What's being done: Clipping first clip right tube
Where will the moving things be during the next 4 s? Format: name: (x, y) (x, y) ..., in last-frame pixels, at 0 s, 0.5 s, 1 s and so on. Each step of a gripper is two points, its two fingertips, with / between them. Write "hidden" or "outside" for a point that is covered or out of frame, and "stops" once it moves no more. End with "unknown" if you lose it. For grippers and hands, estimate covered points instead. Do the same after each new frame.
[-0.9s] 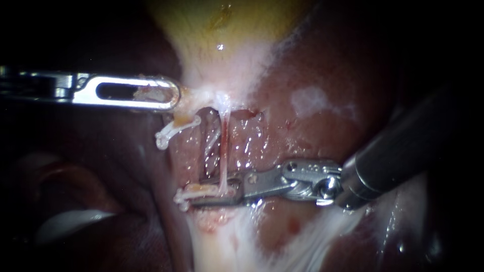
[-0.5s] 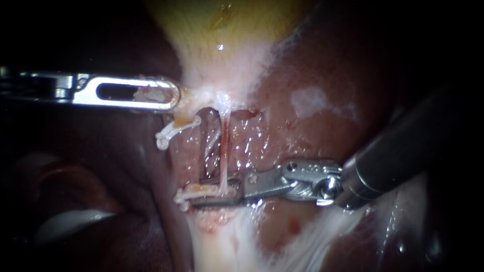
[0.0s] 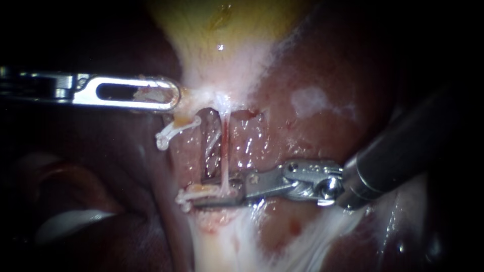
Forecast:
white surgical clip: (217, 191) (224, 192) (230, 186) (233, 183) (229, 189) (225, 196) (221, 201) (216, 204) (213, 205)
right gripper: (203, 182)/(190, 206) (208, 174)/(199, 215) (211, 169)/(205, 209) (211, 167)/(209, 206) (204, 174)/(207, 214) (196, 183)/(204, 222) (190, 189)/(202, 228) (185, 196)/(193, 224) (183, 199)/(187, 221)

